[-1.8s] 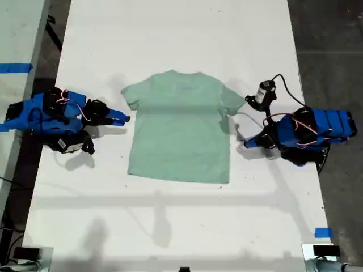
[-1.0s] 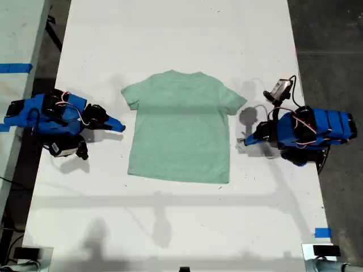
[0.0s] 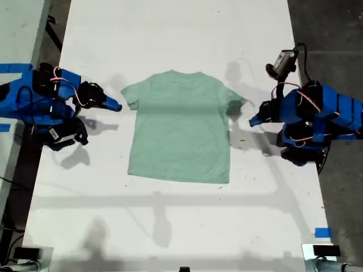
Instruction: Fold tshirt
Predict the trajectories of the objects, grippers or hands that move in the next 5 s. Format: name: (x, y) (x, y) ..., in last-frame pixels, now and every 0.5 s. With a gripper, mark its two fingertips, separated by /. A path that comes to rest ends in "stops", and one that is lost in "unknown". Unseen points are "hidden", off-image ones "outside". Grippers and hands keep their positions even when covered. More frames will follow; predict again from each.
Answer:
mint green t-shirt: (182, 126) (182, 126) (182, 126) (182, 126) (188, 125) (195, 123) (190, 124) (187, 124) (187, 124) (187, 124) (182, 121)
robot's left gripper: (119, 109)/(119, 109) (113, 70)/(113, 70) (113, 66)/(113, 66) (115, 69)/(116, 69) (119, 70)/(120, 70) (120, 73)/(121, 73) (119, 75)/(119, 75) (119, 76)/(124, 76) (121, 73)/(131, 73) (132, 76)/(144, 77) (144, 87)/(156, 89)
robot's right gripper: (252, 122)/(252, 122) (250, 93)/(250, 93) (253, 83)/(238, 86) (250, 93)/(234, 96) (244, 99)/(236, 101) (246, 94)/(245, 95) (218, 91)/(217, 92) (203, 100)/(191, 104) (227, 80)/(217, 83) (241, 86)/(233, 89) (249, 89)/(242, 91)

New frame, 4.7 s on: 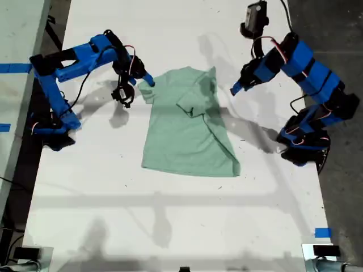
mint green t-shirt: (187, 124) (179, 120) (172, 115) (169, 113) (173, 115) stops
robot's left gripper: (136, 84)/(148, 85) (146, 88)/(151, 88) (139, 76)/(140, 76) (145, 71)/(145, 71) (169, 82)/(177, 84) (151, 72)/(168, 75) (125, 113)/(140, 115) (125, 121)/(140, 122) stops
robot's right gripper: (244, 87)/(236, 90) (252, 90)/(245, 92) (255, 92)/(248, 94) (255, 93)/(249, 95) (254, 95)/(249, 97) (251, 101)/(244, 103) (235, 110)/(224, 116) (225, 123)/(214, 129) (220, 134)/(212, 138) (224, 132)/(223, 133) (196, 137)/(196, 137)

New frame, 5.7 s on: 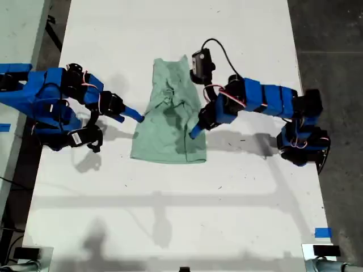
mint green t-shirt: (171, 114) (171, 114) (171, 114) (171, 114) (163, 115) stops
robot's left gripper: (125, 121)/(138, 122) (125, 125)/(140, 126) (128, 124)/(142, 126) (134, 128)/(141, 129) (128, 120)/(128, 120) (156, 129)/(158, 130) (144, 120)/(160, 124) (124, 129)/(134, 131) (126, 137)/(141, 140) (125, 144)/(140, 150) (133, 148)/(136, 149)
robot's right gripper: (207, 128)/(195, 134) (217, 126)/(207, 131) (218, 126)/(209, 132) (221, 130)/(213, 135) (221, 130)/(213, 134) (221, 130)/(213, 134) (221, 129)/(213, 133) (217, 133)/(211, 137) (195, 147)/(181, 153) (184, 154)/(170, 158) (181, 160)/(178, 161)

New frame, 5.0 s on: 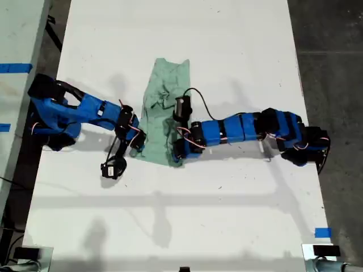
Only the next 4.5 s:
mint green t-shirt: (165, 114) (167, 118) (169, 121) (170, 118) (170, 111) (171, 110) (171, 110) (171, 110) (171, 110) (173, 108)
robot's left gripper: (133, 148)/(136, 149) (137, 162)/(137, 162) (146, 171)/(146, 172) (157, 99)/(157, 99) (140, 58)/(150, 56) (112, 47)/(121, 43) (123, 112)/(123, 112) (127, 126)/(127, 126) (126, 127)/(126, 127) (124, 129)/(124, 129)
robot's right gripper: (181, 160)/(178, 161) (188, 170)/(187, 170) (192, 163)/(191, 163) (185, 108)/(184, 108) (200, 74)/(184, 76) (250, 69)/(239, 69) (254, 125)/(253, 125) (233, 127)/(233, 127) (188, 130)/(188, 130) (191, 91)/(190, 91)

